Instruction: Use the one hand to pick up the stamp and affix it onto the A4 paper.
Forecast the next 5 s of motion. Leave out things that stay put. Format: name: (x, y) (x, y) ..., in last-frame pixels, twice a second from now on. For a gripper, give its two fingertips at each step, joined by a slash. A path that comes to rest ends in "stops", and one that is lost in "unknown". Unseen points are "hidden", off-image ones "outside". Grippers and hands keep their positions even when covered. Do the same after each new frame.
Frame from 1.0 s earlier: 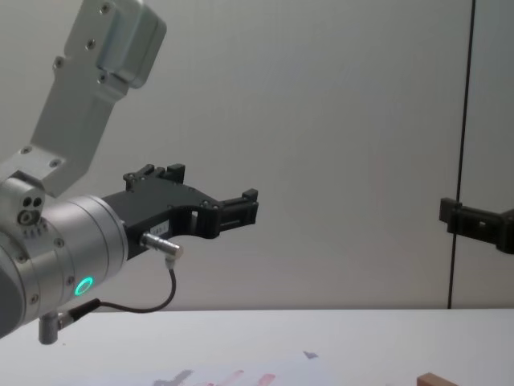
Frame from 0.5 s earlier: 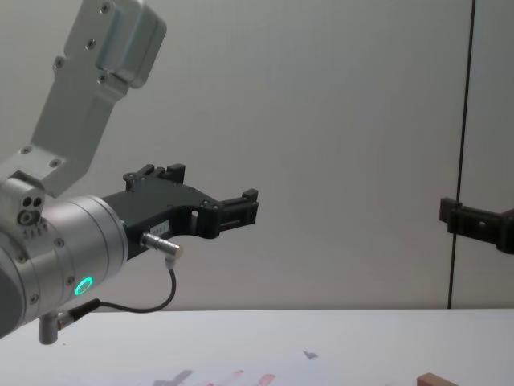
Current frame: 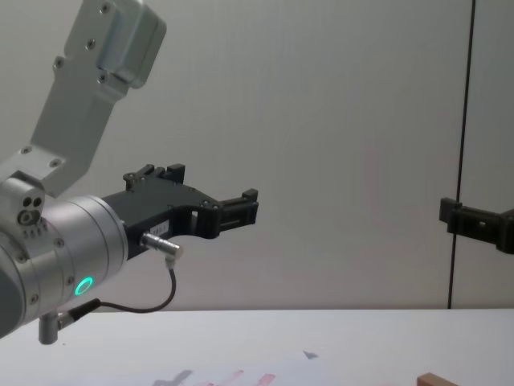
wooden stamp: (435, 382) (435, 382) (435, 382) (435, 382) (435, 382) (435, 382) (435, 382) (431, 382) (419, 373) (373, 327) hidden
right gripper: (446, 209)/(512, 189) (446, 209)/(512, 189) (461, 230)/(512, 209) (472, 281)/(512, 258) (447, 351)/(508, 327) (418, 384)/(489, 362) (398, 384)/(462, 375) (412, 384)/(446, 381) (404, 376)/(432, 371) (357, 324)/(385, 317) (308, 338)/(336, 332)

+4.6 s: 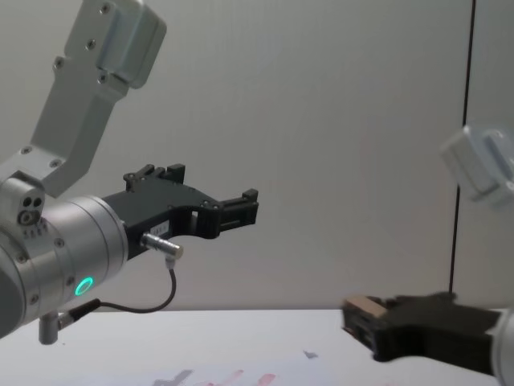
wooden stamp: (364, 318) hidden hidden hidden hidden (316, 294) (341, 311) (384, 340) (426, 368) (419, 377) (418, 379)
right gripper: (348, 314)/(376, 306) (298, 344)/(326, 339) (249, 374)/(276, 373) (244, 367)/(270, 366) (268, 335)/(294, 332) (292, 303)/(318, 297) (327, 309)/(353, 302) (370, 340)/(396, 332) (412, 372)/(438, 362) (399, 382)/(432, 370) (385, 384)/(434, 371)

